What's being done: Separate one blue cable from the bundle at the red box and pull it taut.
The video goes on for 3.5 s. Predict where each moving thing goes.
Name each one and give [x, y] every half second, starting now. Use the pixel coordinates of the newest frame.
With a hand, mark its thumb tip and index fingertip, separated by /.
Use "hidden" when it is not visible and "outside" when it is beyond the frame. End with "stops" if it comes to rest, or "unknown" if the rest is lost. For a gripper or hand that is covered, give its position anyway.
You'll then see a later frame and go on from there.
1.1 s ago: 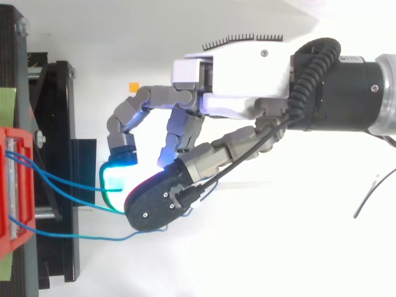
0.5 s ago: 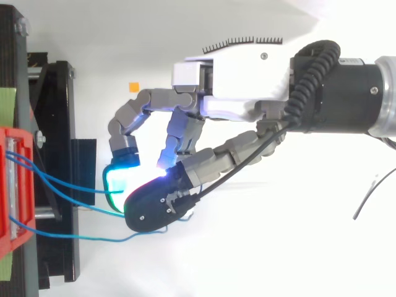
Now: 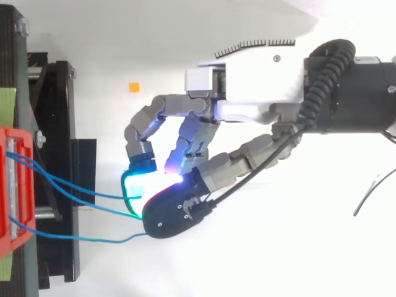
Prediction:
blue cable: [126, 197] [137, 190] [148, 182] [155, 179] [154, 182] stops
blue cable: [101, 209] [105, 198] [111, 189] [114, 190] [113, 198] stops
robot hand: [147, 224]/[139, 213] [169, 212]/[160, 203] [200, 199]/[187, 193] [222, 192]/[205, 187] [215, 195]/[198, 186] stops

